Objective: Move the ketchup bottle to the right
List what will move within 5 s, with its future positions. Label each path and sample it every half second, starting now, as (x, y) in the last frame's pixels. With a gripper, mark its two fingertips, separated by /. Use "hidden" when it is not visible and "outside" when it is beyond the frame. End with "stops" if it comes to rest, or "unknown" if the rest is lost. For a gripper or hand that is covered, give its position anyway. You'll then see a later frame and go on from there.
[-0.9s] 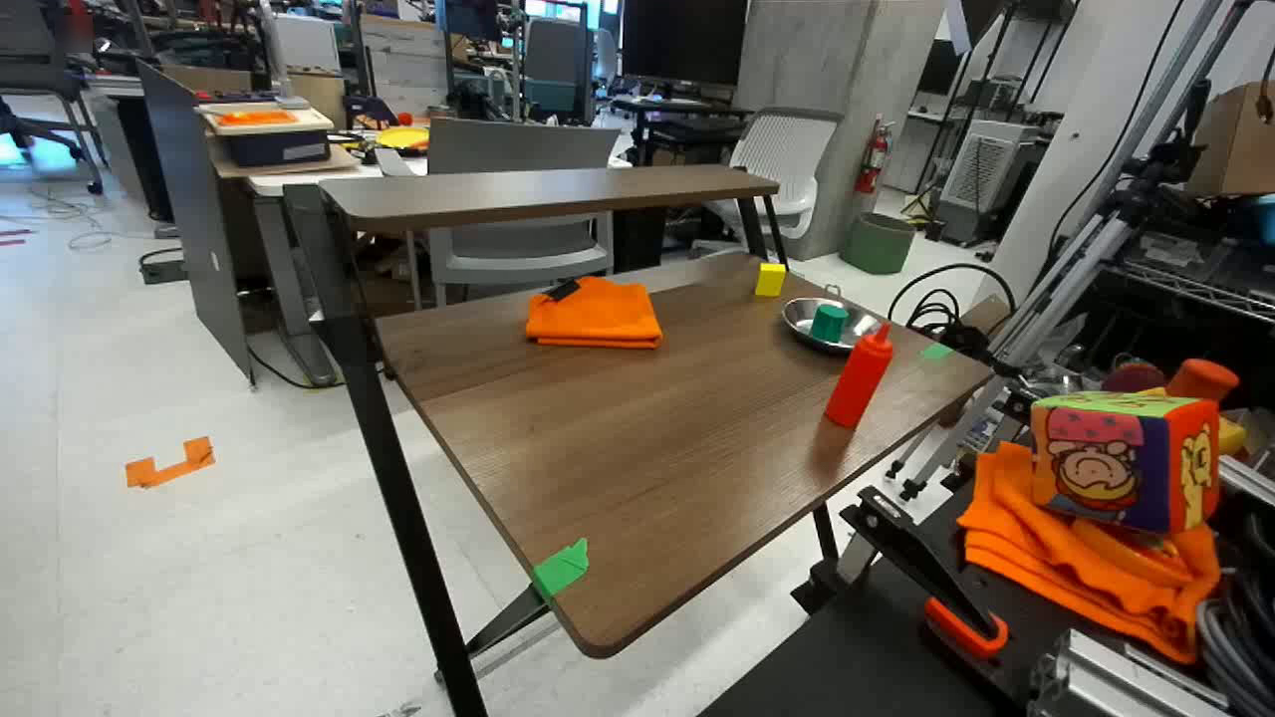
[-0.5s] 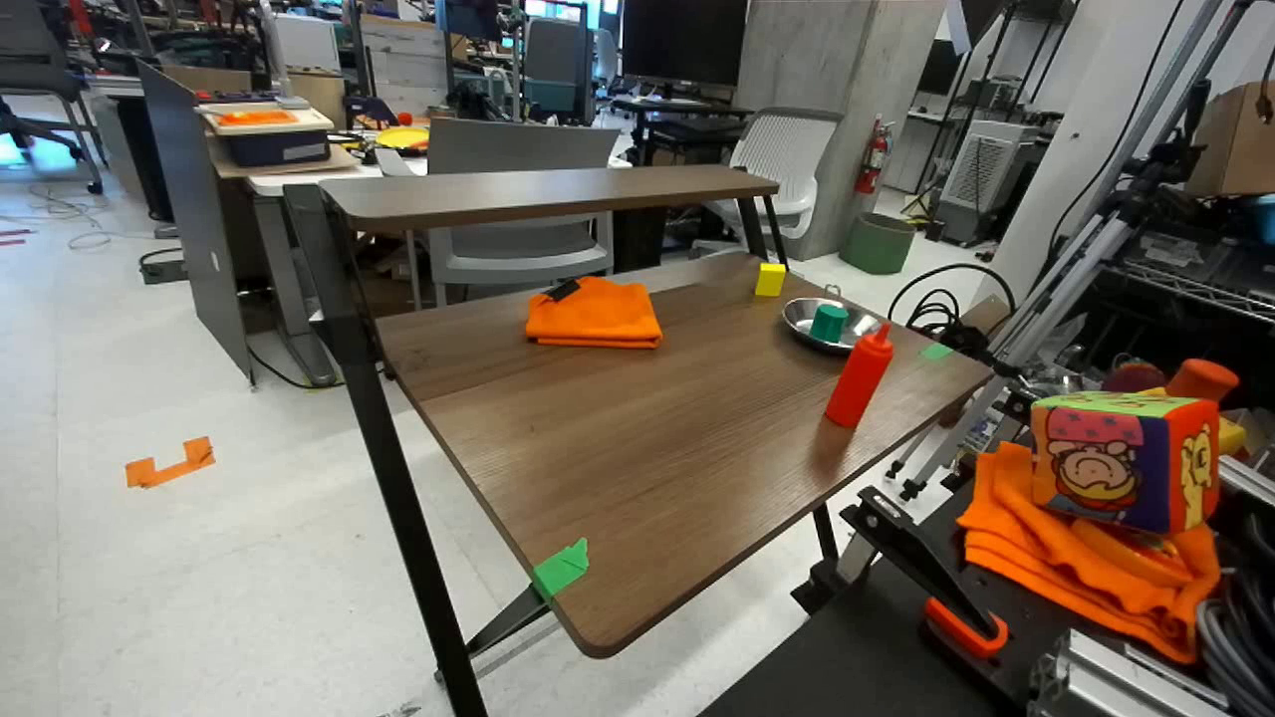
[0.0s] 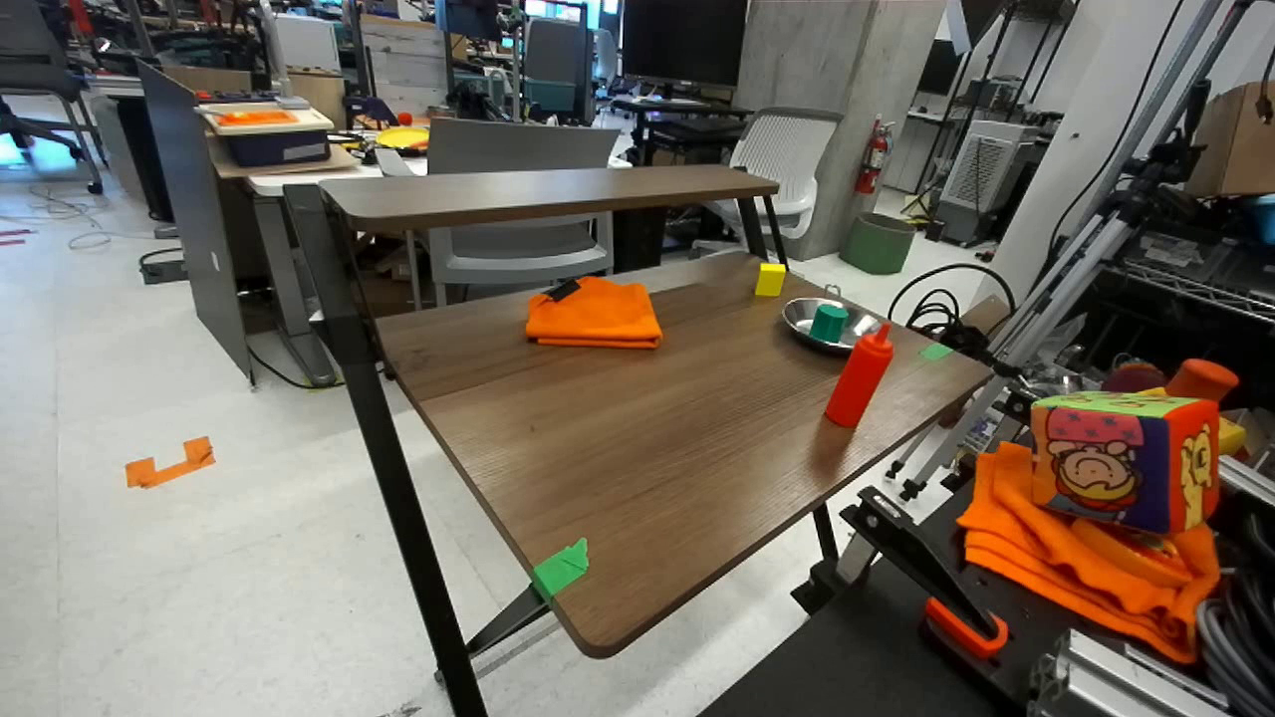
red ketchup bottle: (859, 378) (859, 378) (859, 378) (859, 378) (859, 378) (859, 378) (859, 378) (859, 378) (862, 378) (872, 346) (884, 291)
gripper: outside outside (1162, 66)/(1097, 40) (1023, 183)/(957, 187) (963, 241)/(901, 263) (897, 292)/(832, 318) (876, 321)/(808, 347) (896, 339)/(827, 366) (899, 355)/(846, 376) (890, 367)/(860, 378) (910, 293)/(877, 291)

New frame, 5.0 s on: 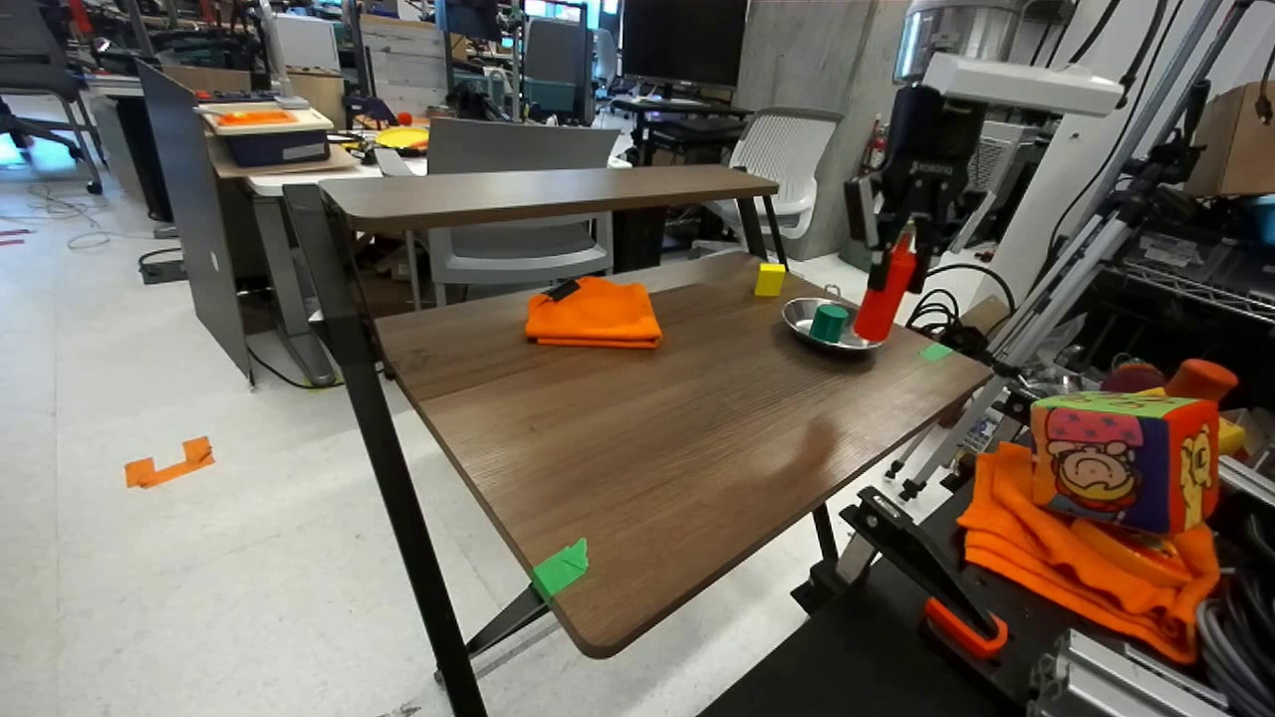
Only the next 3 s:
red ketchup bottle: (884, 291) (951, 235) (960, 269) (938, 293) (915, 302) stops
gripper: (910, 293)/(877, 291) (977, 236)/(943, 228) (979, 270)/(946, 264) (954, 299)/(924, 294) (930, 304)/(901, 299) (920, 305)/(885, 298) (941, 287)/(870, 273)

